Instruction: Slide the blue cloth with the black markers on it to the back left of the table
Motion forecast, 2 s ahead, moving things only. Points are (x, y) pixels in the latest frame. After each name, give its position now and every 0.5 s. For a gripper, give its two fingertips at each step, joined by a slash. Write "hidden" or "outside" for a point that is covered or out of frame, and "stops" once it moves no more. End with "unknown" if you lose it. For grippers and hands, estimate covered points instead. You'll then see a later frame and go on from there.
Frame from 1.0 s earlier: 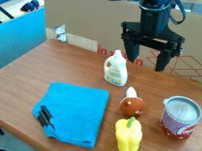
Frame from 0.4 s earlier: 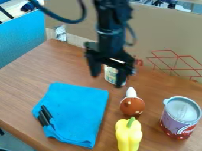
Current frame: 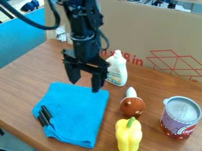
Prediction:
blue cloth: (73, 113) (73, 113) (62, 107) (50, 99) (37, 91)
black markers: (45, 116) (45, 116) (36, 110) (25, 103) (13, 96)
black robot gripper: (74, 84)/(95, 92) (72, 103)/(91, 112) (62, 100)/(80, 108) (49, 91)/(68, 98) (37, 83)/(55, 88)

